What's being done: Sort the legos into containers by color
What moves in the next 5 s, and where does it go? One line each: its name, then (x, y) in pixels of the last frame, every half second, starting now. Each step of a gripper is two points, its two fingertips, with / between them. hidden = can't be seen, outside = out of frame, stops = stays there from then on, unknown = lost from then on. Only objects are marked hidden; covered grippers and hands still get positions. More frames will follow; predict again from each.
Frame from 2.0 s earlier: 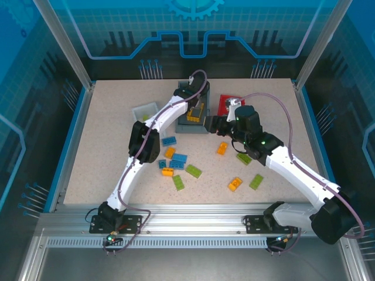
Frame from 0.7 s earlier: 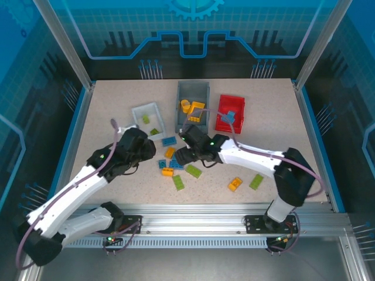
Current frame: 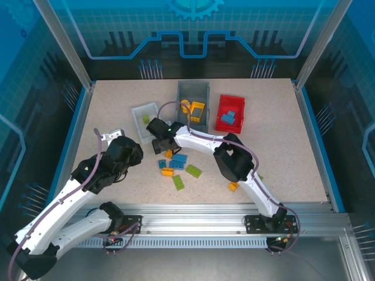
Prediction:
green rectangular lego brick: (193, 171) (193, 171) (193, 171) (193, 171) (193, 171) (193, 171) (193, 171) (195, 170) (200, 163) (203, 153) (203, 153)
robot's left gripper: (126, 152)/(137, 148) (126, 153)/(136, 149) (131, 151)/(141, 148) (171, 144)/(180, 143) (191, 142)/(201, 142) (187, 148)/(198, 149) (189, 171)/(200, 167) (190, 177)/(199, 169) (196, 164)/(196, 164) (156, 136)/(156, 135) (188, 148)/(201, 146)
robot's right gripper: (160, 148)/(179, 142) (164, 145)/(176, 142) (173, 142)/(185, 140) (224, 121)/(236, 123) (223, 118)/(237, 122) (224, 113)/(237, 117) (219, 155)/(234, 150) (225, 164)/(238, 158) (219, 167)/(232, 160) (193, 164)/(205, 156) (209, 156)/(223, 148)

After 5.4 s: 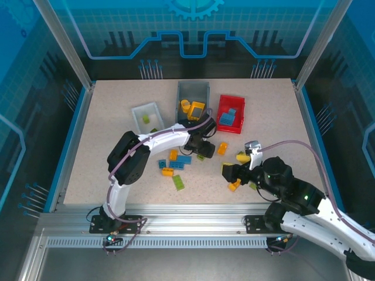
green rectangular lego brick: (203, 153) (184, 142) (166, 130) (147, 119) (149, 122) (149, 125) stops
robot's left gripper: (194, 149)/(208, 154) (201, 151)/(206, 153) (191, 138)/(197, 140) (145, 119)/(150, 117) (147, 123)/(155, 119) (144, 114)/(153, 109) (153, 148)/(163, 144) (148, 158)/(157, 154) (151, 158)/(160, 154) (191, 146)/(201, 144) (213, 133)/(223, 132)
robot's right gripper: (222, 163)/(236, 157) (224, 165)/(238, 161) (215, 165)/(229, 160) (166, 153)/(181, 142) (149, 145)/(166, 134) (171, 147)/(184, 135) (185, 165)/(192, 152) (185, 164)/(189, 154) (193, 163)/(195, 158) (229, 125)/(235, 123) (225, 110)/(235, 110)

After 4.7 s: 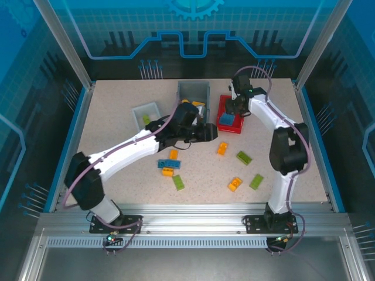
green rectangular lego brick: (178, 183) (178, 183) (178, 183) (178, 183) (178, 183) (179, 176) (182, 161) (153, 124) stops
robot's left gripper: (205, 134)/(216, 133) (214, 136)/(225, 136) (179, 173)/(192, 172) (166, 187)/(181, 182) (172, 187)/(184, 183) (176, 186)/(182, 184) (180, 165)/(186, 162) (151, 126)/(155, 123) (148, 123)/(157, 118) (141, 126)/(152, 119) (133, 145)/(143, 140)
robot's right gripper: (229, 110)/(235, 109) (225, 110)/(236, 110) (213, 124)/(226, 121) (209, 174)/(220, 165) (211, 174)/(223, 166) (211, 174)/(223, 166) (209, 171)/(221, 162) (169, 156)/(182, 146) (165, 157)/(178, 148) (162, 176)/(179, 170) (159, 170)/(176, 170)

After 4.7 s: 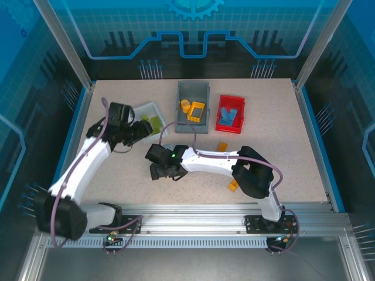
orange lego brick: hidden (168, 172) hidden hidden hidden (190, 122) stops
orange lego brick: hidden hidden hidden (173, 155) (173, 155) (173, 155) (173, 155) (173, 155) (173, 155) (173, 154) (179, 149)
robot's left gripper: (139, 136)/(149, 130) (131, 149)/(142, 144) (133, 151)/(143, 146) (153, 143)/(163, 139) (166, 140)/(177, 138) (166, 140)/(177, 138) (161, 145)/(172, 143) (168, 152)/(180, 150) (168, 154)/(182, 155) (167, 153)/(177, 154) (174, 151)/(180, 152)
robot's right gripper: (157, 173)/(176, 170) (162, 171)/(176, 171) (166, 171)/(176, 171) (184, 133)/(194, 133) (187, 120)/(195, 121) (186, 118)/(198, 119) (186, 109)/(201, 109) (213, 126)/(229, 125) (211, 159)/(226, 156) (198, 169)/(213, 165) (198, 166)/(212, 162)

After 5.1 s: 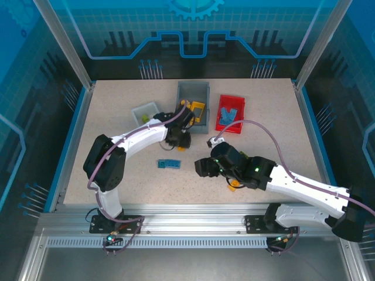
orange lego brick: (182, 146) (187, 125) (189, 117) (188, 118) (188, 118) (188, 118) (188, 118) hidden hidden hidden (188, 118)
blue rectangular lego brick: (172, 164) (172, 164) (172, 164) (172, 164) hidden hidden hidden hidden (233, 114) hidden (233, 114)
robot's left gripper: (179, 143)/(185, 144) (193, 109)/(199, 109) (184, 114)/(193, 115) (184, 107)/(195, 108) (139, 132)/(151, 129) (129, 149)/(141, 145) (160, 143)/(171, 141) (200, 133)/(211, 133) (197, 135)/(207, 135) (201, 145)/(214, 147) (214, 147)/(228, 151)
robot's right gripper: (198, 163)/(213, 159) (207, 139)/(223, 138) (205, 139)/(221, 138) (197, 148)/(213, 143) (174, 171)/(182, 156) (172, 167)/(176, 160) (202, 141)/(207, 137) (227, 111)/(233, 111) (225, 109)/(237, 108) (232, 122)/(246, 123) (246, 152)/(261, 155)

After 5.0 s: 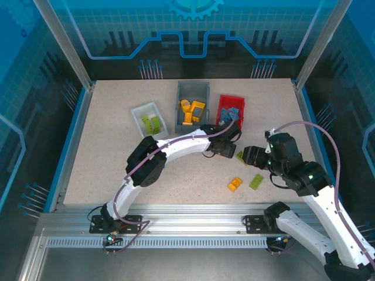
orange lego brick: hidden (221, 148) hidden (196, 117) (201, 121) (201, 121) hidden hidden hidden hidden hidden
small square blue lego brick: hidden hidden (161, 164) (161, 164) (161, 164) (161, 164) hidden hidden hidden hidden (226, 109)
robot's left gripper: (214, 147)/(228, 152) (216, 147)/(221, 149) (204, 125)/(210, 126) (192, 112)/(198, 112) (188, 115)/(198, 115) (150, 119)/(161, 116) (119, 149)/(130, 145) (119, 149)/(131, 146) (156, 133)/(167, 132) (199, 131)/(210, 132) (209, 136)/(222, 138)
robot's right gripper: (246, 152)/(261, 154) (245, 155)/(259, 158) (230, 155)/(244, 155) (214, 148)/(228, 145) (211, 149)/(225, 146) (167, 170)/(182, 161) (151, 166)/(167, 162) (160, 163)/(166, 162) (200, 131)/(206, 131) (224, 110)/(229, 110) (224, 103)/(235, 104)

